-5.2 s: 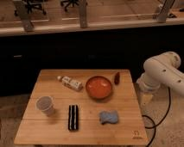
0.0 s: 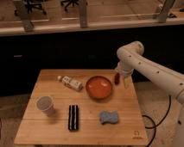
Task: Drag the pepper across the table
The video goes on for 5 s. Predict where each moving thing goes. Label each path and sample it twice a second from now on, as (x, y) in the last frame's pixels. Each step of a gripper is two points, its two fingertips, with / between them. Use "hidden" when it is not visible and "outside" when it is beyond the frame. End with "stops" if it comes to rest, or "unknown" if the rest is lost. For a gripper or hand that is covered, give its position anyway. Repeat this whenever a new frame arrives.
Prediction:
robot's right gripper: (125, 88)/(115, 74) (125, 87)/(114, 73) (125, 87)/(114, 74) (125, 88)/(115, 75) (124, 89)/(114, 77) (123, 89)/(117, 81) (122, 88)/(121, 86) (126, 88)/(125, 86) stops

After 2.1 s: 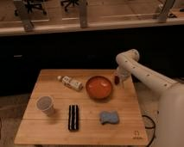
robot's right gripper: (124, 90)/(115, 78) (122, 89)/(117, 82) (123, 88)/(122, 86) (126, 88)/(125, 86) (126, 88)/(125, 86) (126, 88)/(125, 87) (127, 89)/(126, 87) (127, 89)/(126, 88) (126, 90)/(125, 88) (128, 91)/(123, 83) (130, 91)/(122, 77)

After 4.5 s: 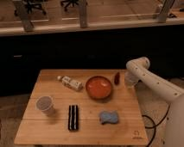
dark red pepper: (117, 79) (117, 79) (117, 79) (117, 79) (117, 79) (117, 79) (117, 79) (117, 79) (118, 79) (119, 81) (120, 84)
robot's right gripper: (128, 91)/(123, 83) (130, 91)/(122, 77) (130, 90)/(121, 76) (128, 89)/(119, 76) (124, 89)/(114, 76) (123, 88)/(113, 76) (120, 87)/(112, 78) (117, 84)/(116, 82) (118, 84)/(117, 83) (119, 86)/(118, 85) (120, 88)/(119, 87)

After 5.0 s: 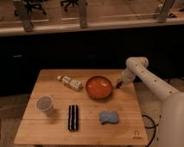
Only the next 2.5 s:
robot's right gripper: (120, 88)/(119, 87) (119, 91)/(119, 90) stops

